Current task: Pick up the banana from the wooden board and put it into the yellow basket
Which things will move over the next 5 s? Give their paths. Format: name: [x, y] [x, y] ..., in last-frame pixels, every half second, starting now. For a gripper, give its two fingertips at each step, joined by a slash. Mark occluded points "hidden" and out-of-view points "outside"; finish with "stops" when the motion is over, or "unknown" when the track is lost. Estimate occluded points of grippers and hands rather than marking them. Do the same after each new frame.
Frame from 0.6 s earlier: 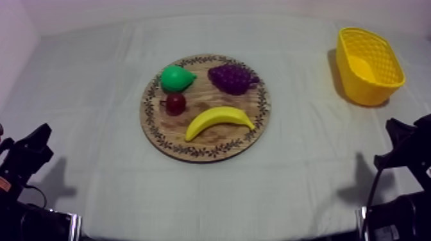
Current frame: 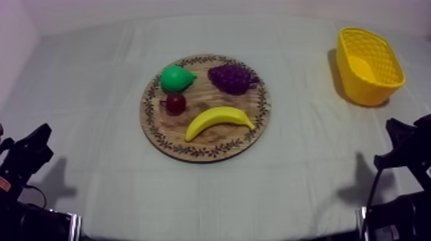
yellow banana: [220, 119] [220, 119] [220, 119] [220, 119] [220, 119] [220, 119] [220, 119] [220, 119] [218, 112] [216, 104] [214, 95]
robot's right gripper: [389, 122]/[390, 122] [389, 123]/[389, 123] [386, 117]/[386, 117] [386, 64]/[386, 64] [343, 7]/[343, 7] [273, 37]/[273, 36] [233, 83]/[237, 57] [233, 106]/[232, 65] [223, 125]/[218, 88] [219, 127]/[215, 100] [223, 100]/[220, 86]

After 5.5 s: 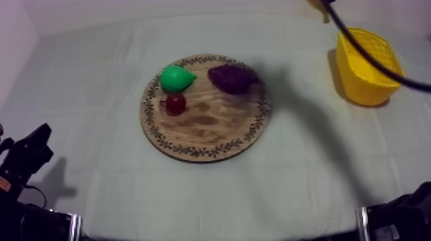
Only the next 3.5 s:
yellow banana: [315, 2] [360, 11] [367, 35] [370, 50] [366, 69] [366, 77] stops
robot's right gripper: outside [358, 11]/[365, 6] [365, 34]/[372, 30] [364, 41]/[380, 36] [361, 17]/[384, 14] [376, 24]/[388, 24] [400, 81]/[402, 81] [393, 118]/[393, 118]

